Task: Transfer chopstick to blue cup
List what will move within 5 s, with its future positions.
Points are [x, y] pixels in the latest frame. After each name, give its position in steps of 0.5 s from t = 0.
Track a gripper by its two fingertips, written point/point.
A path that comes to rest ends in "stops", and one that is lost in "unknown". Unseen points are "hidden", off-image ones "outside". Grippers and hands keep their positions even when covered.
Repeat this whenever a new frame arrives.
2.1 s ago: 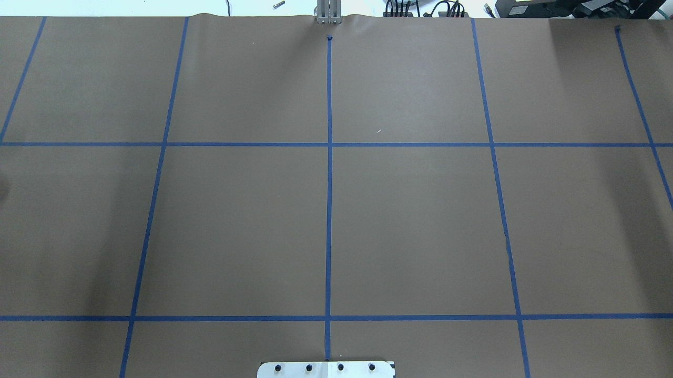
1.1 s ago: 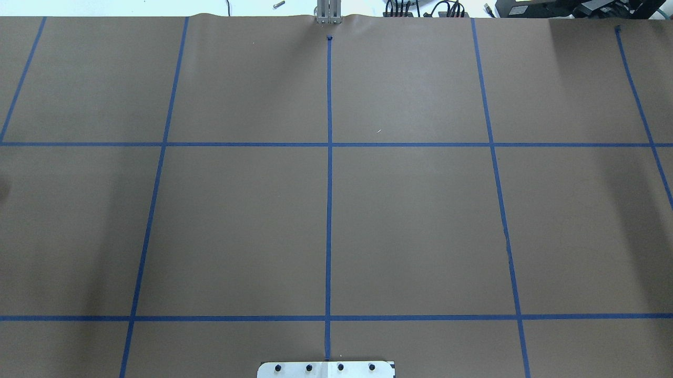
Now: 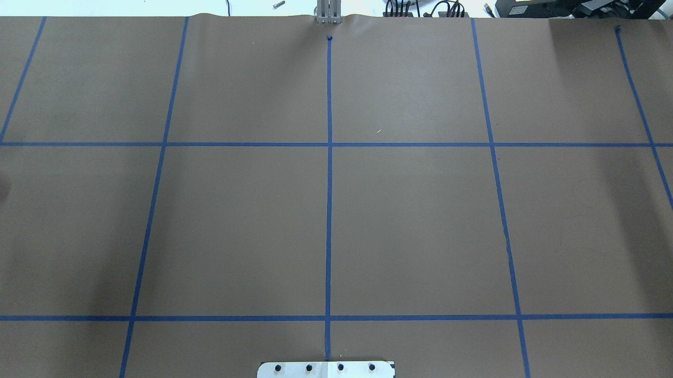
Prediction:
robot's left gripper: outside outside outside outside outside outside outside outside outside outside [56, 80]/[58, 79]

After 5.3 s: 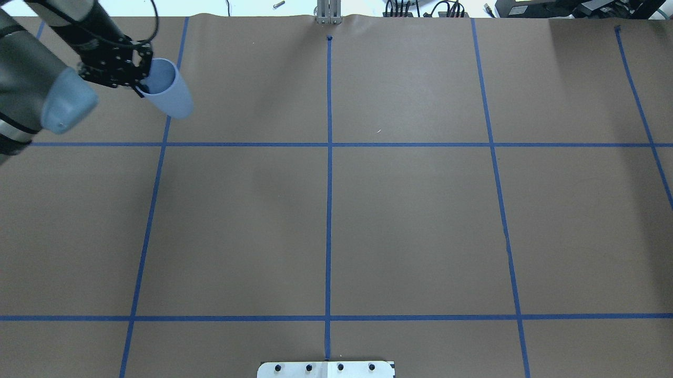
blue cup: [166, 88] [257, 144] [316, 156] [334, 161] stops
robot's left gripper: [135, 92]/[137, 92] [235, 149]/[237, 148] [296, 161]/[298, 161] [316, 169]/[318, 169] [291, 162]/[321, 151] [237, 136]/[280, 123] [222, 133]/[266, 120] [212, 137]/[257, 124] [211, 135]/[256, 121] [205, 134]/[251, 119] [202, 134]/[248, 120]

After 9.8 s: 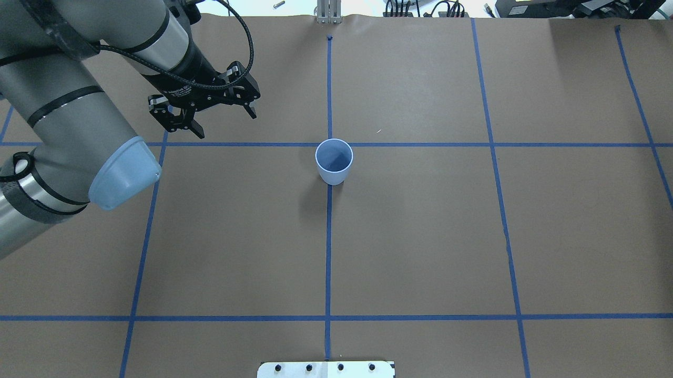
pink chopstick: hidden hidden hidden hidden [610, 12] [529, 46] [448, 80] [372, 114] [353, 141] [338, 166] [339, 169]
robot's left gripper: [205, 133]/[251, 116] [202, 135]/[248, 118] [201, 136]/[247, 118] [194, 126]/[240, 109] [174, 110]/[221, 91] [97, 82]/[145, 68] [21, 76]/[69, 72] outside/[46, 77] outside/[44, 81] stops
robot's right gripper: outside outside outside outside [650, 7]/[654, 7] [522, 29]/[527, 30] [428, 55]/[433, 57] [364, 122]/[368, 124] [335, 162]/[340, 164] [334, 168]/[338, 169] [336, 172]/[341, 173]

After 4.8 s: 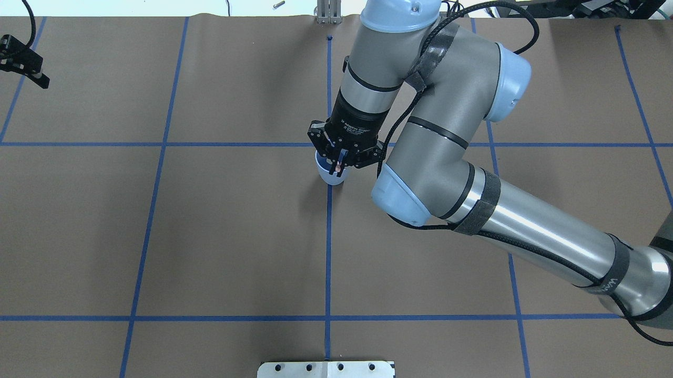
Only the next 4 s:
robot's left gripper: outside/[46, 84] outside/[45, 85] outside/[45, 85] outside/[44, 81] outside/[42, 77] outside outside outside outside
robot's right gripper: [336, 171]/[340, 172] [335, 172]/[340, 174] [319, 160]/[357, 172] [361, 118]/[407, 132] [522, 70]/[569, 76] outside outside outside outside

